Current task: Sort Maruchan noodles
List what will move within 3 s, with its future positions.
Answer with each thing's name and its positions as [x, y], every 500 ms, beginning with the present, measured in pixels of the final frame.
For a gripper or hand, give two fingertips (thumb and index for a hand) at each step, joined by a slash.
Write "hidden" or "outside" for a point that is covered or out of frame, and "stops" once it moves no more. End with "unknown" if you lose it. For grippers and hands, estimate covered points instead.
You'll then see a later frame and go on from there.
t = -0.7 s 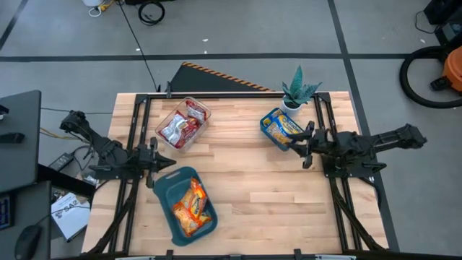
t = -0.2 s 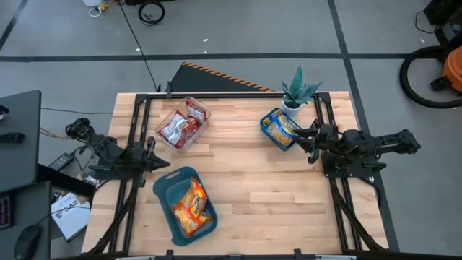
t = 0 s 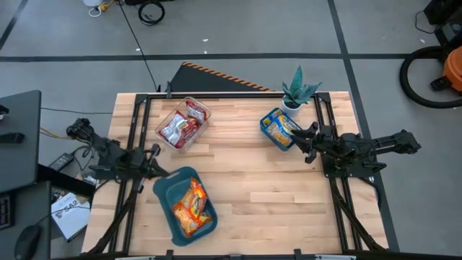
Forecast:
human hand: outside outside outside outside [0, 259]/[6, 248] [10, 248]/[23, 229] [12, 247]/[26, 227]
robot's left gripper: [169, 173]/[169, 173] [169, 181]/[169, 181] [177, 170]/[177, 170] stops
robot's right gripper: [290, 135]/[291, 130] [299, 121]/[302, 117] stops

